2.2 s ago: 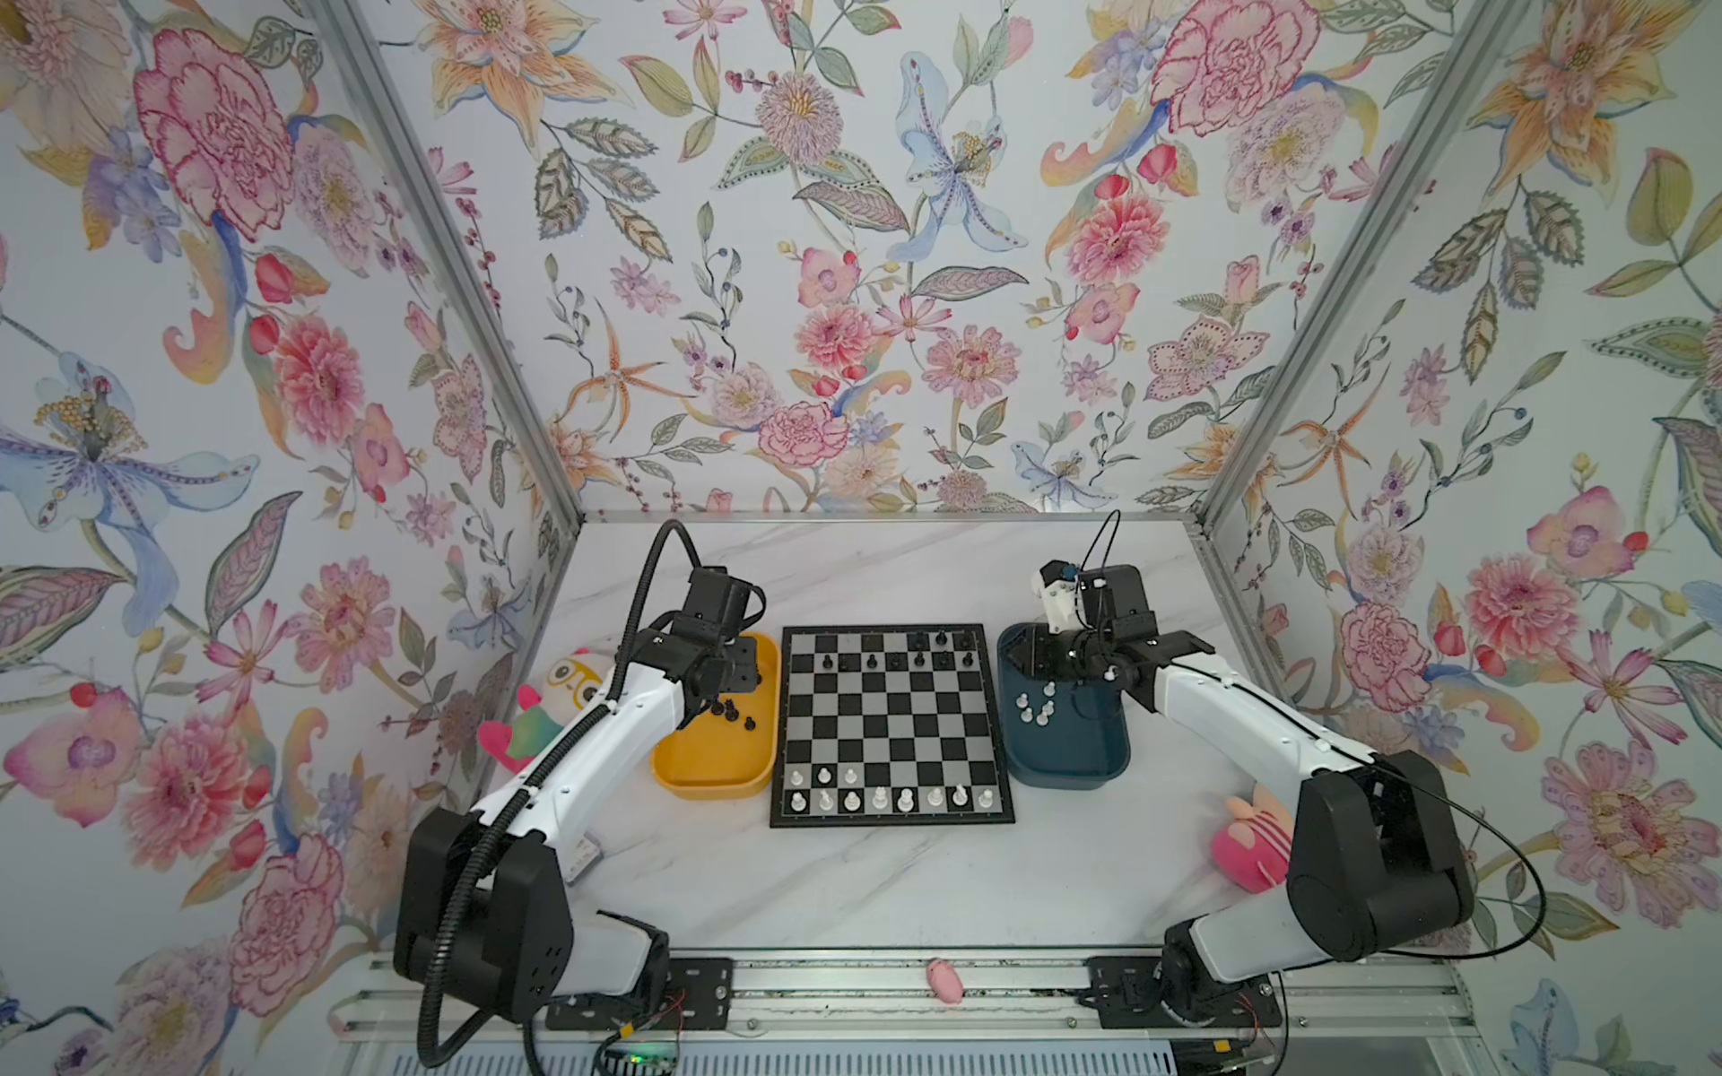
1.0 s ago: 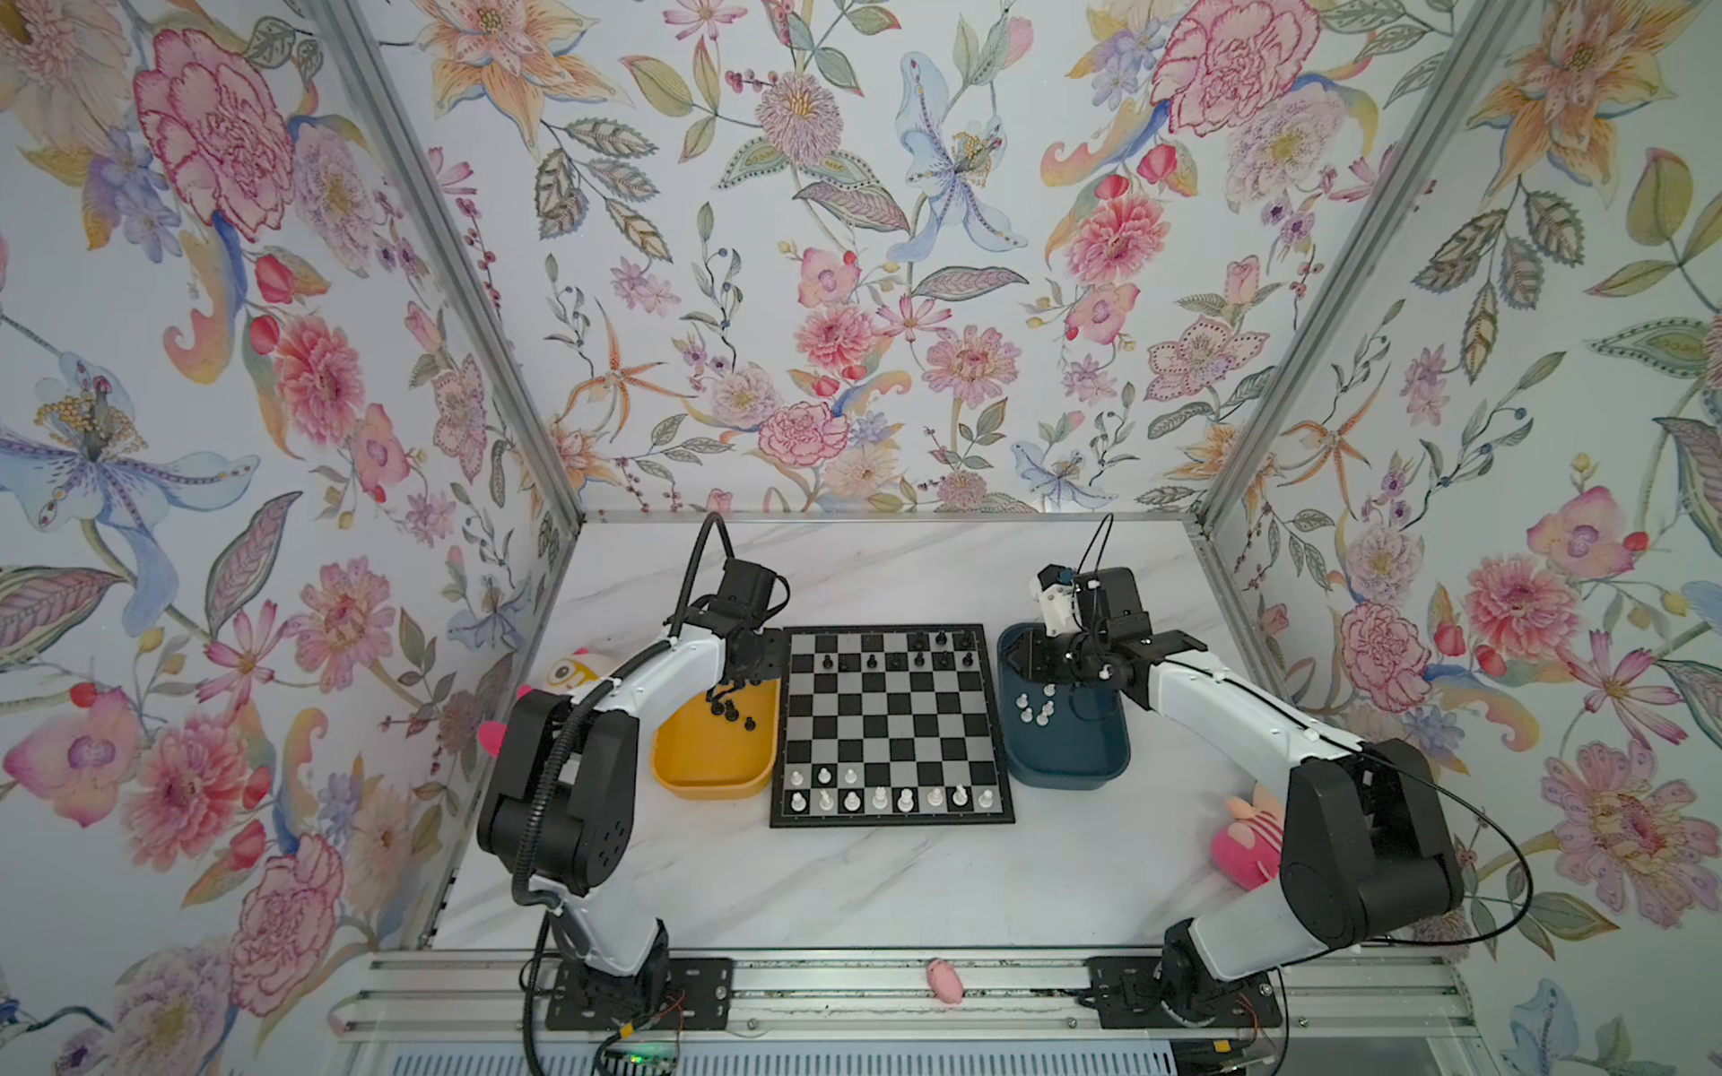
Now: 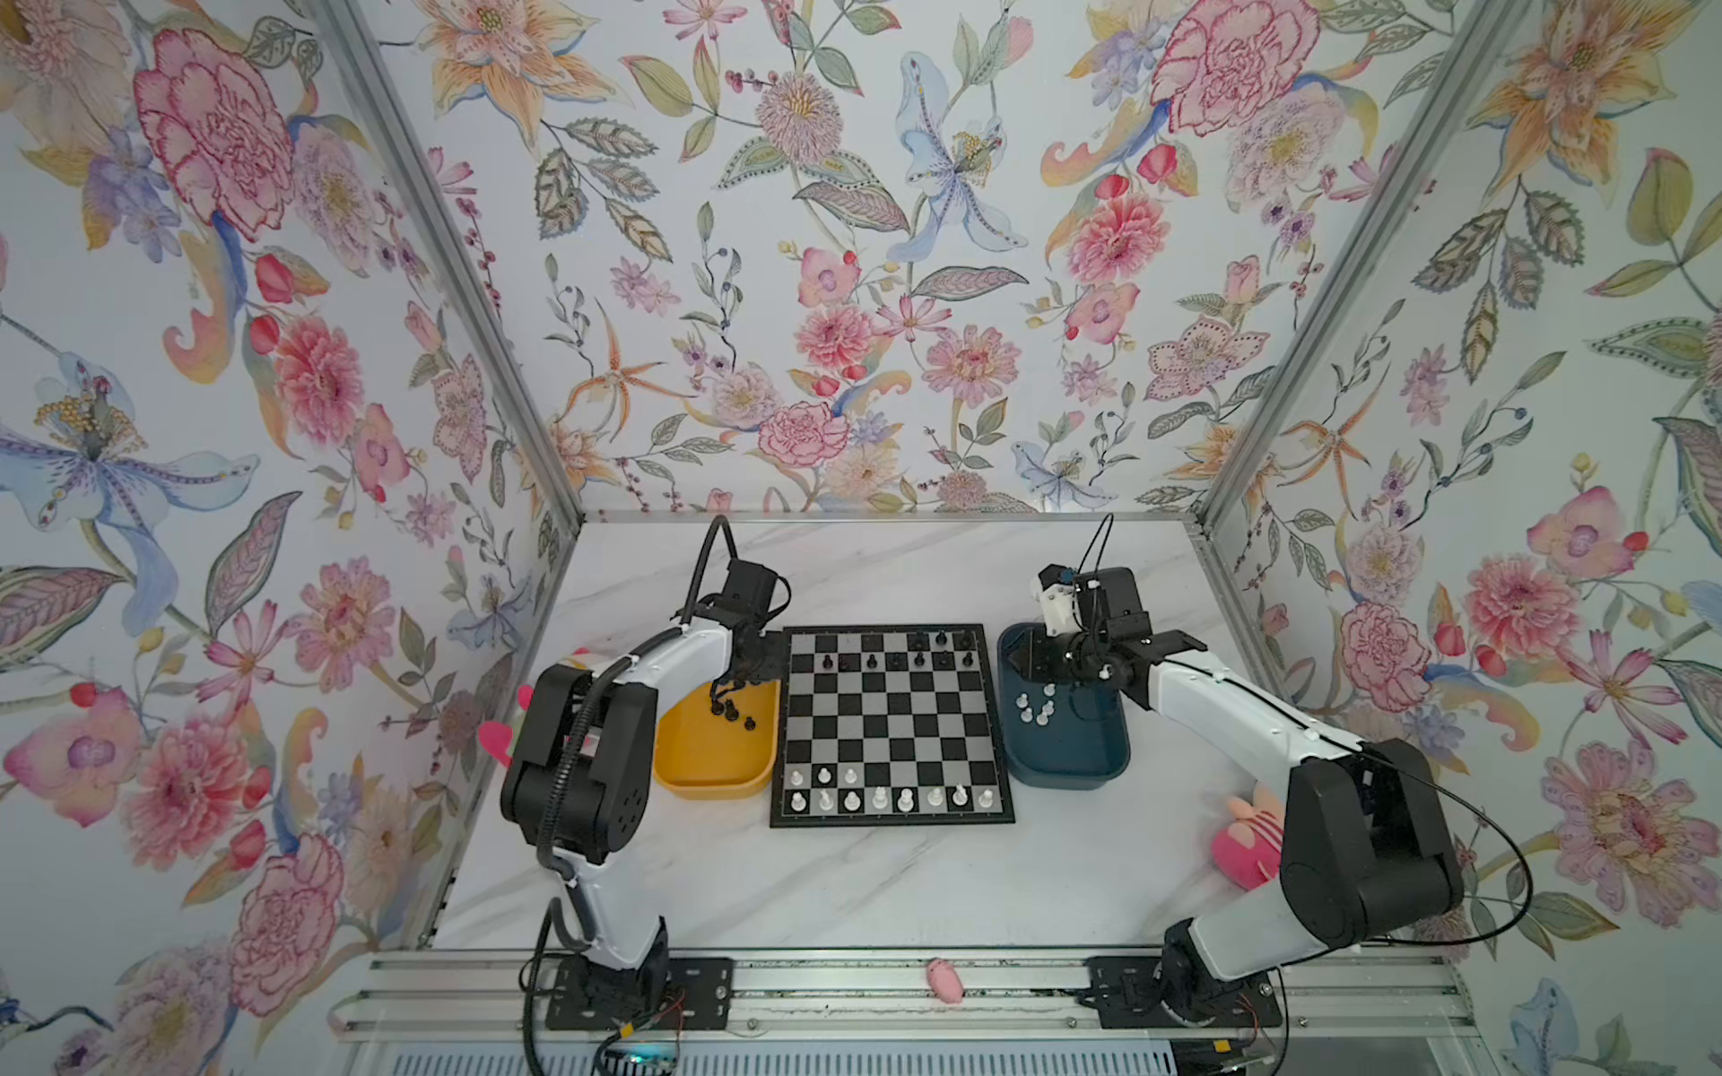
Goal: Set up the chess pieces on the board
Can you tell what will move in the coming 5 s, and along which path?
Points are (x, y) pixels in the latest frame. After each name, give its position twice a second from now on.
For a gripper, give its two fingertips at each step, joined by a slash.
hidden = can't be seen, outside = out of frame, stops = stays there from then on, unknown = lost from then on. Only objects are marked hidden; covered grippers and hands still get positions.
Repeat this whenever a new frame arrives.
robot's left gripper: (746, 662)/(763, 663) (747, 663)/(763, 664) (750, 666)/(762, 667) (752, 665)/(760, 666) (748, 652)/(756, 652) (761, 608)/(769, 609) (829, 586)/(837, 588) (880, 593)/(888, 595) (890, 613)/(897, 615) stops

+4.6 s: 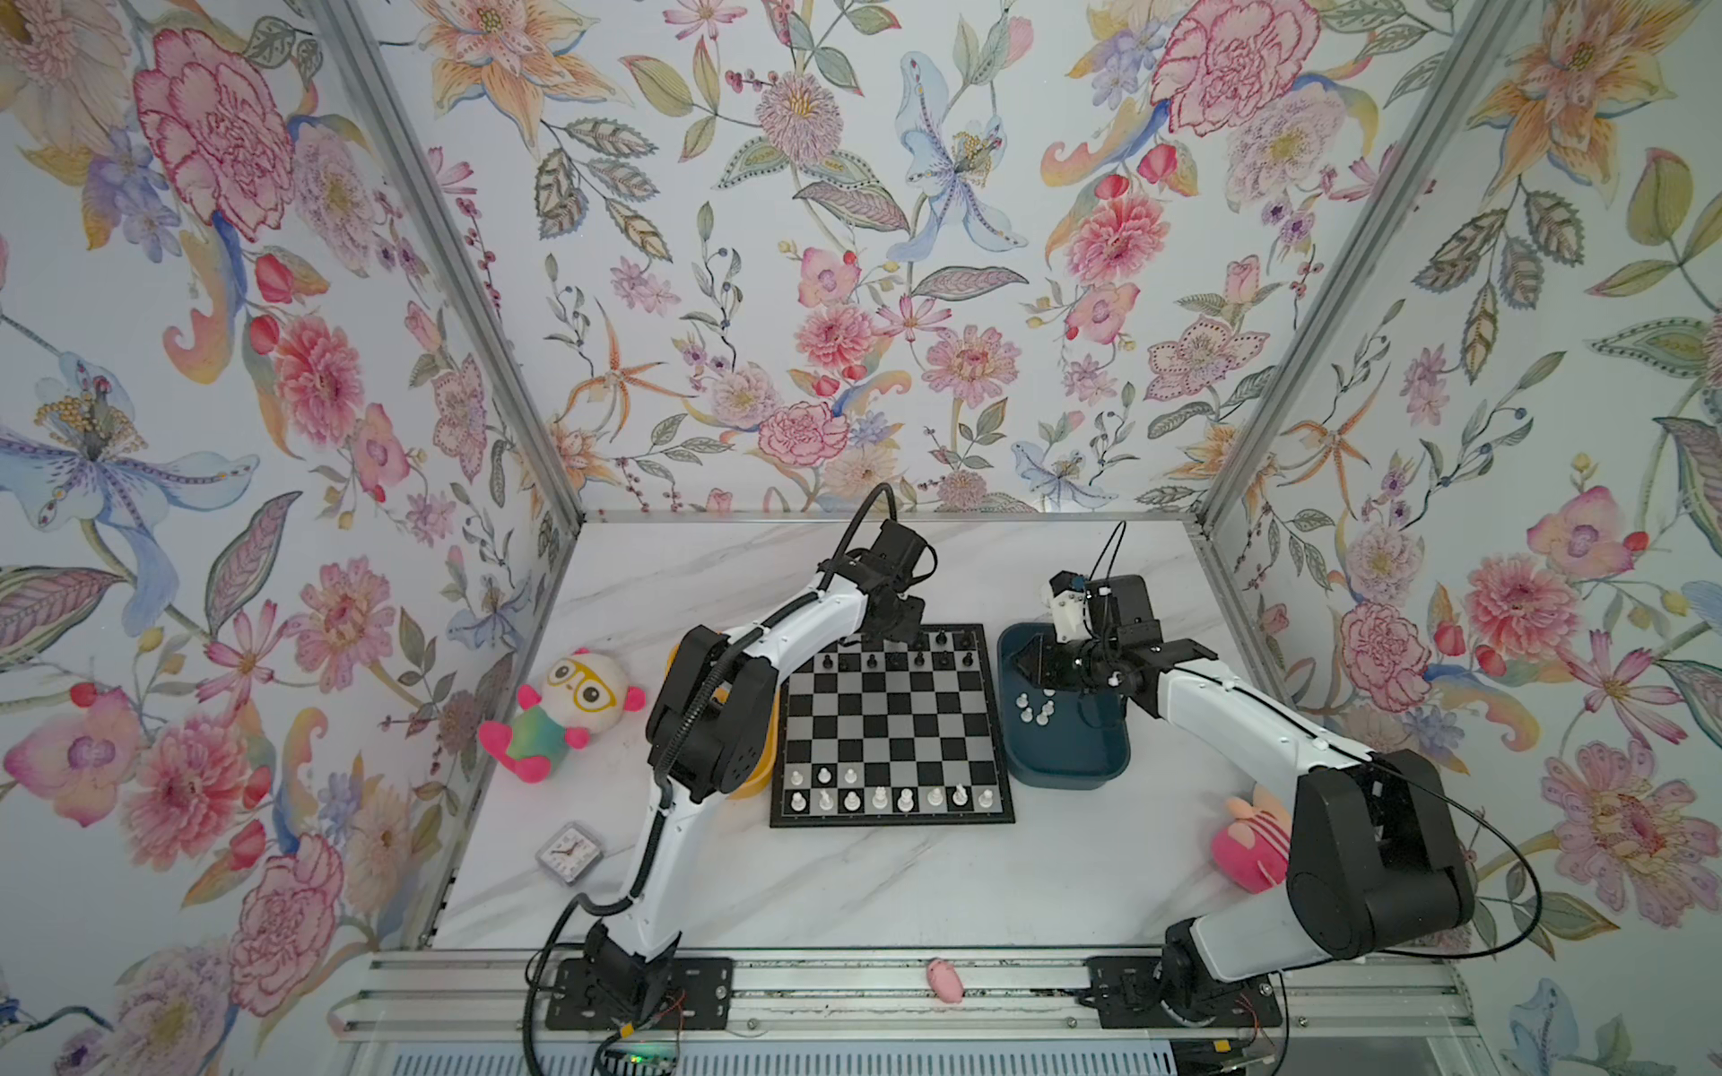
robot's left gripper: (894, 622)/(901, 624) (897, 623)/(904, 625) (896, 627)/(903, 629) (897, 626)/(906, 628) (894, 634)/(905, 637) (893, 633)/(907, 638) (893, 632)/(908, 637) (895, 606)/(910, 611) (853, 578)/(873, 583) (761, 636)/(782, 638) (710, 685)/(732, 684)

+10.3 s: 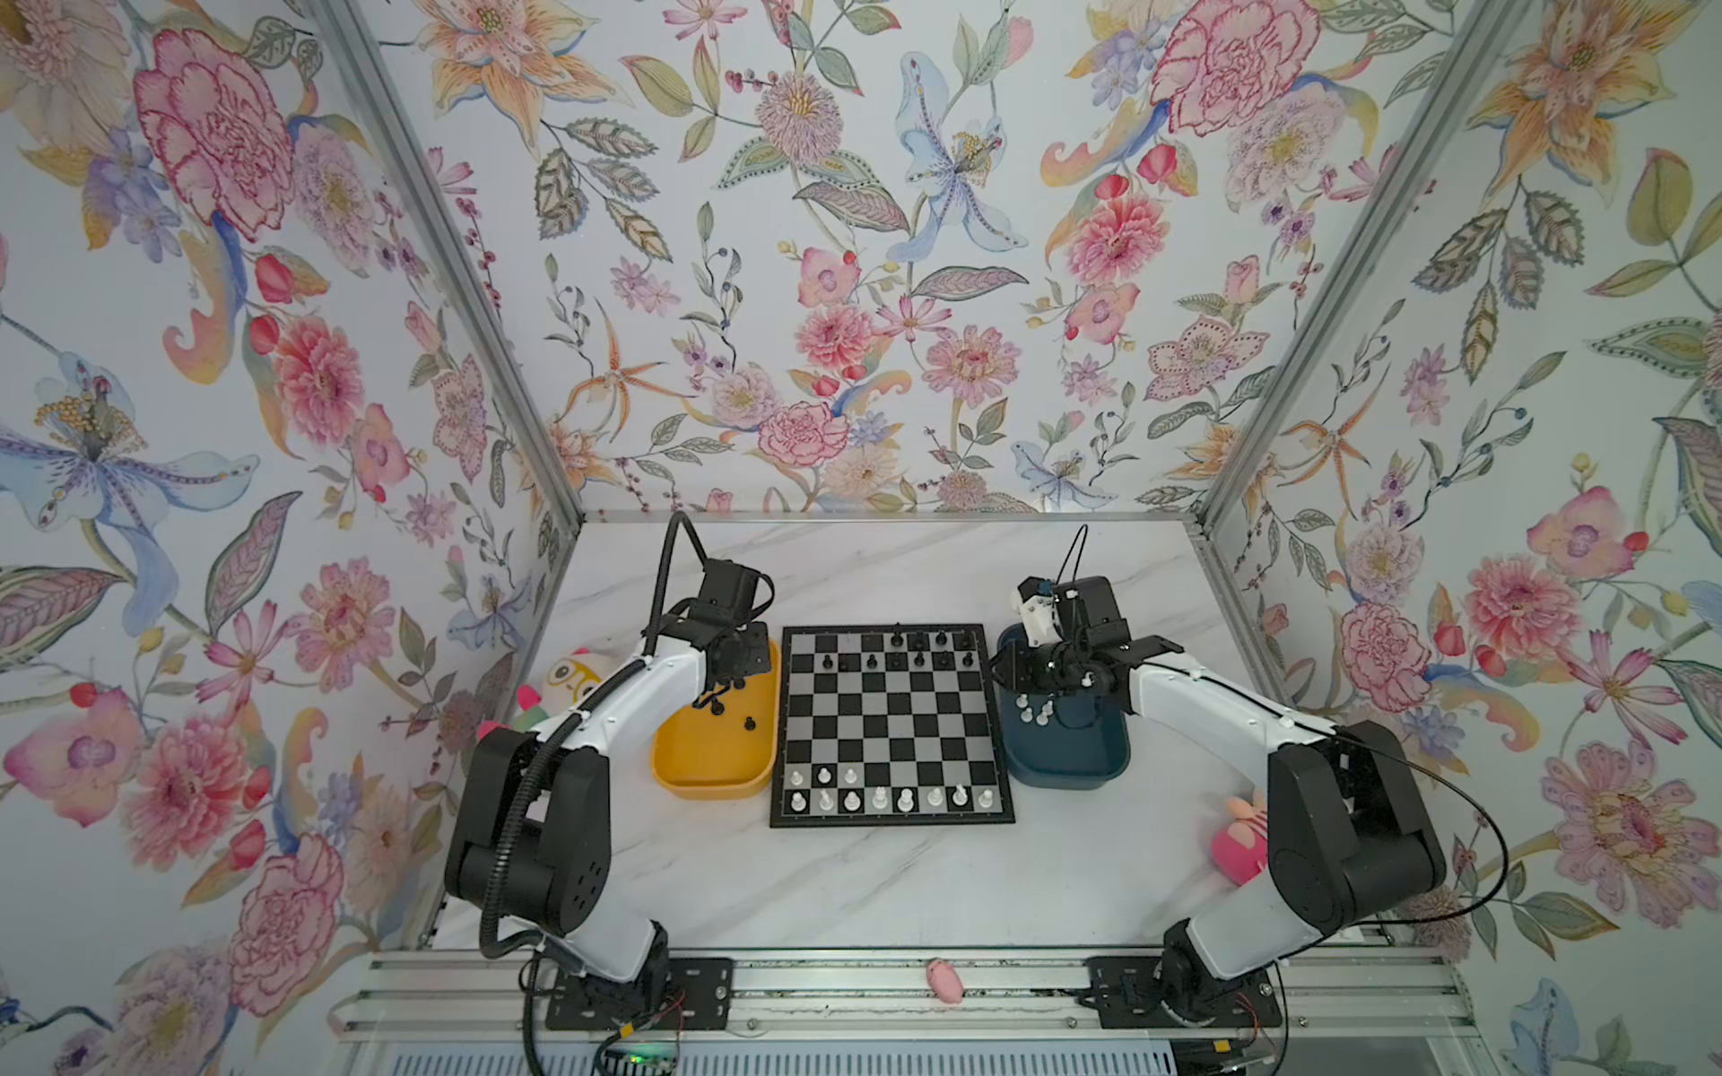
robot's left gripper: (738, 652)/(746, 651) (781, 602)/(789, 601) (853, 592)/(860, 593) (870, 609)/(877, 610) (875, 619)/(882, 620) (878, 619)/(885, 621) (876, 622)/(883, 623) (871, 624)/(885, 627) (870, 625)/(885, 628) (871, 619)/(887, 622) (866, 580)/(883, 583)

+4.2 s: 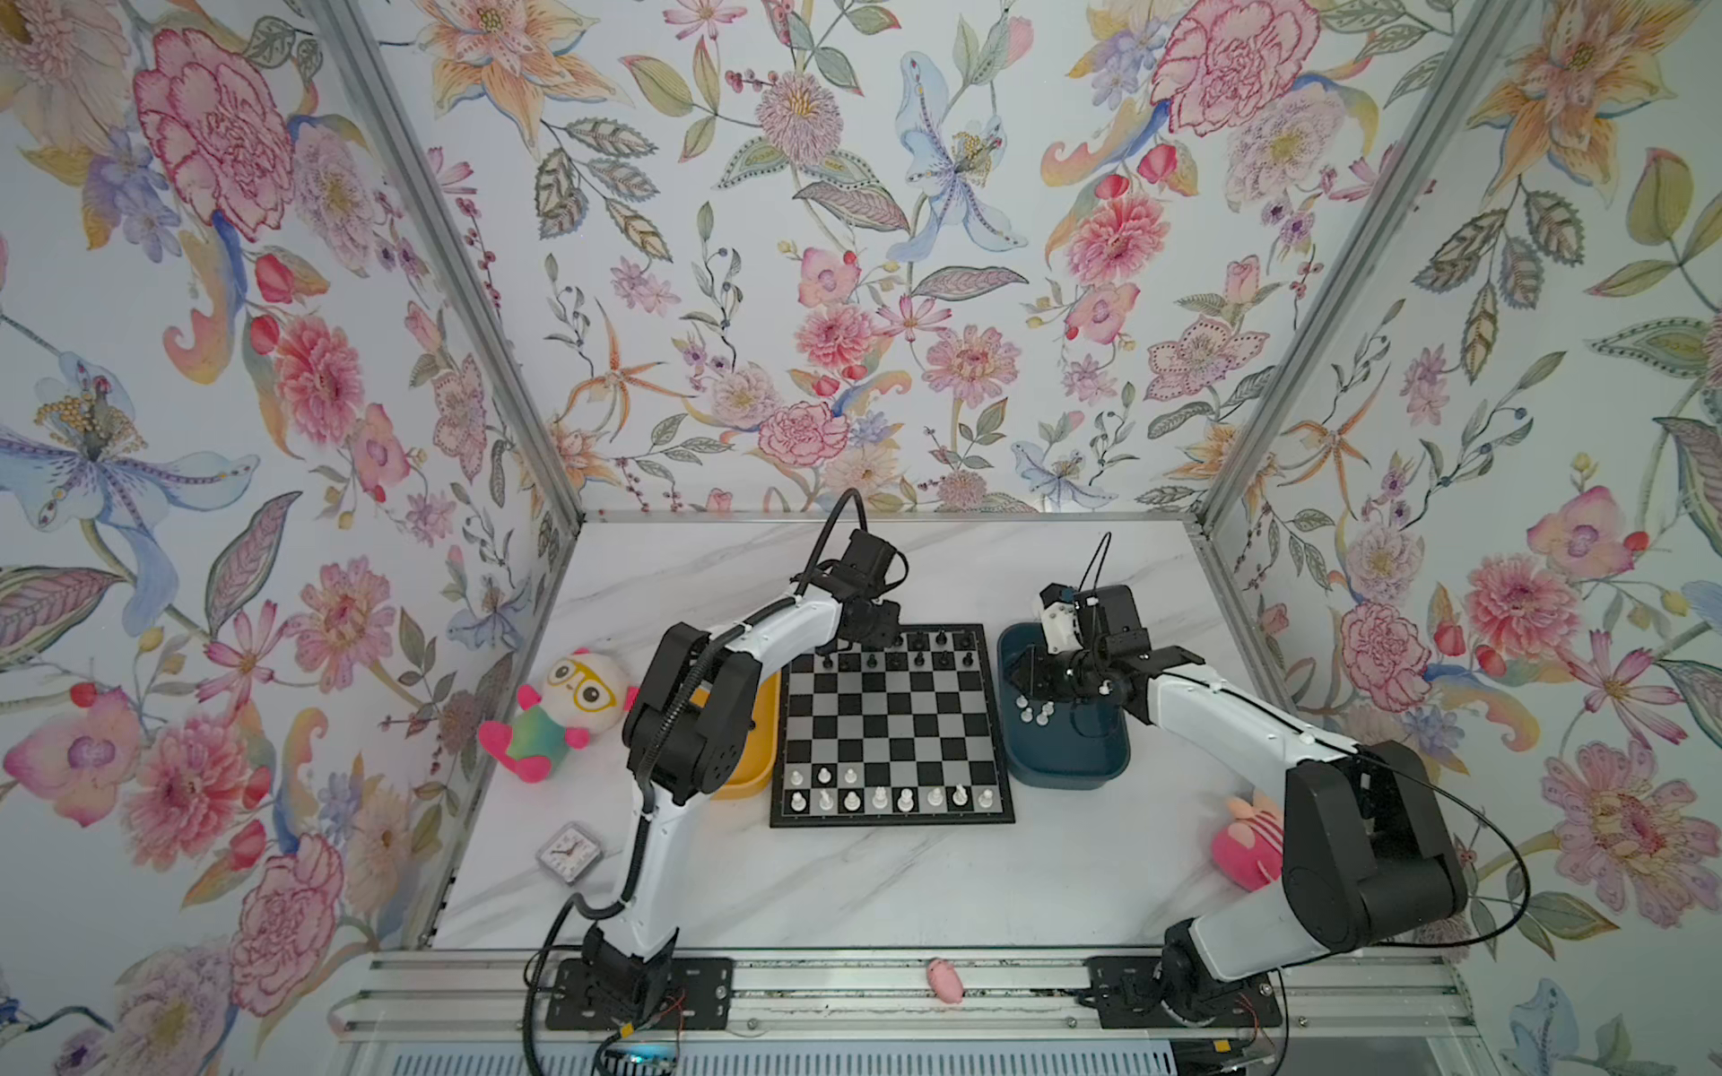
robot's left gripper: (870, 625)/(886, 628) (871, 610)/(887, 614) (854, 550)/(872, 553) (745, 542)/(784, 546) (689, 568)/(733, 567) stops
robot's right gripper: (1005, 675)/(1015, 676) (1005, 675)/(1015, 676) (1016, 658)/(1028, 659) (1052, 657)/(1067, 658) (1055, 676)/(1068, 677) (1050, 685)/(1062, 686) stops

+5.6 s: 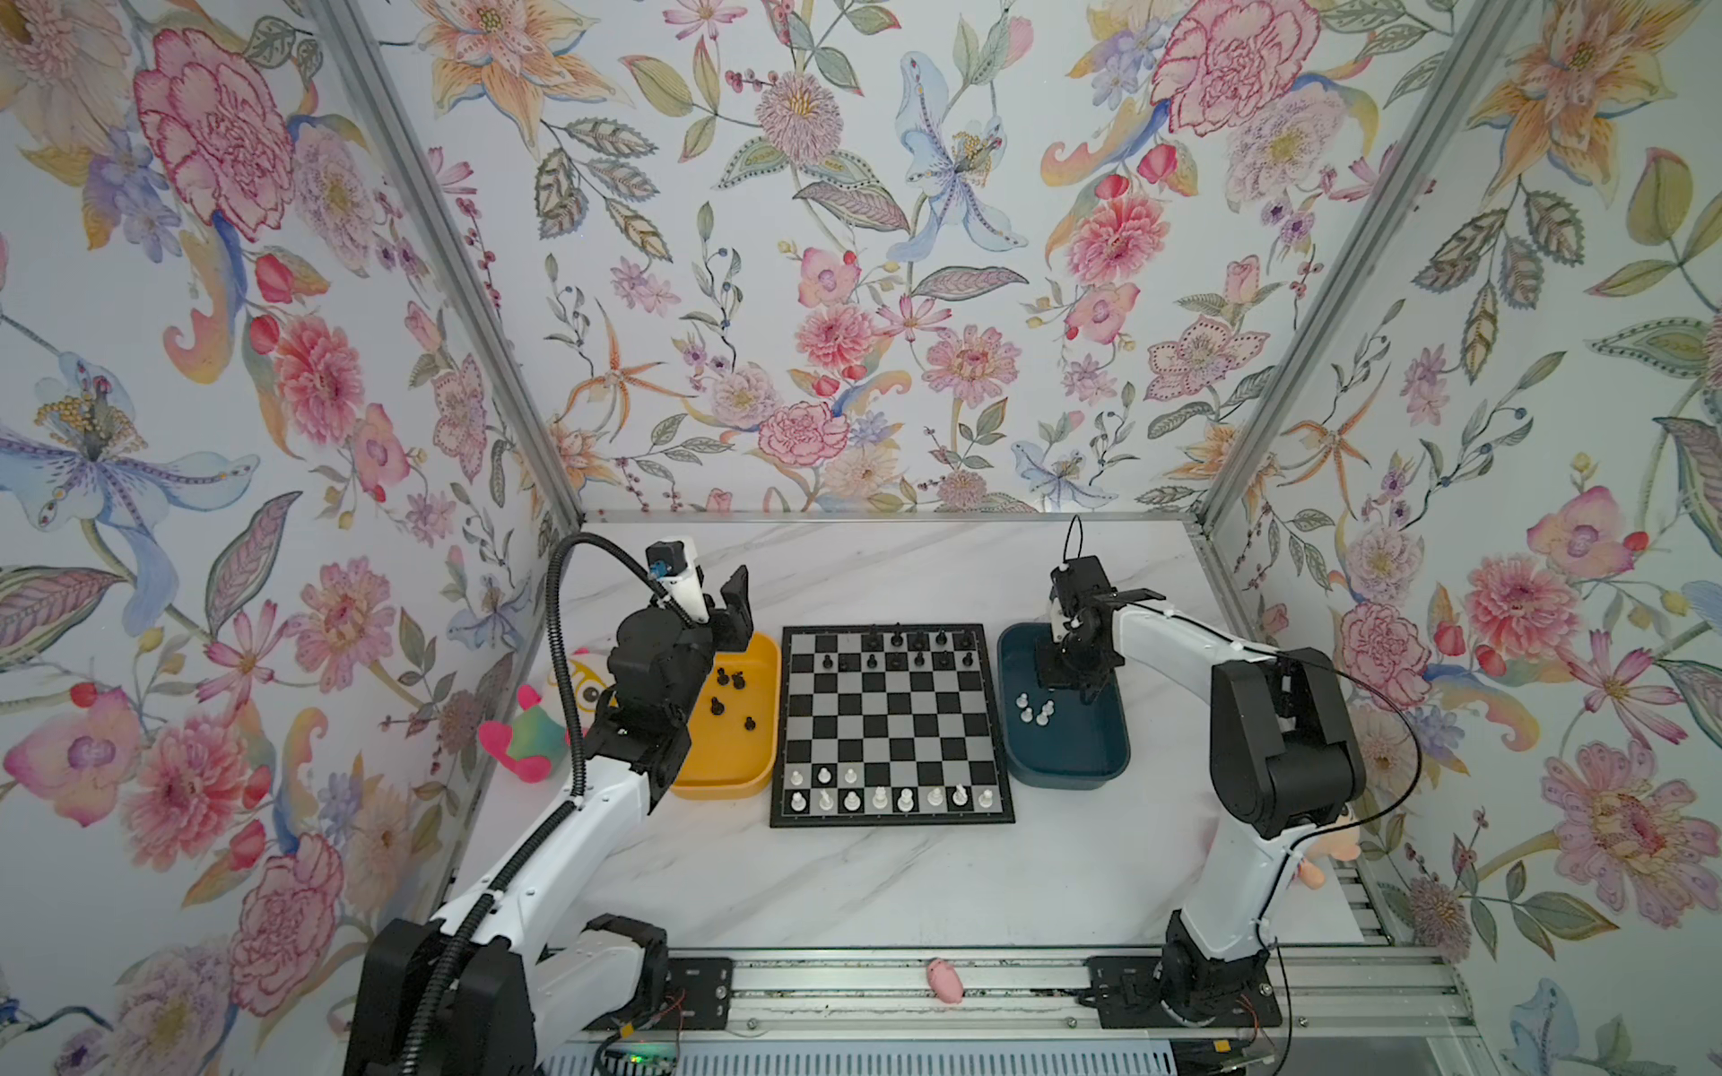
robot's right gripper: (1050, 681)/(1053, 681) (1002, 655)/(1005, 654) (917, 712)/(920, 710) (893, 748)/(896, 746) (877, 764)/(880, 762) (872, 767)/(875, 766) (873, 769)/(876, 767) (875, 772)/(878, 770) (871, 774)/(879, 768) (870, 775)/(882, 768) (878, 740)/(895, 730)

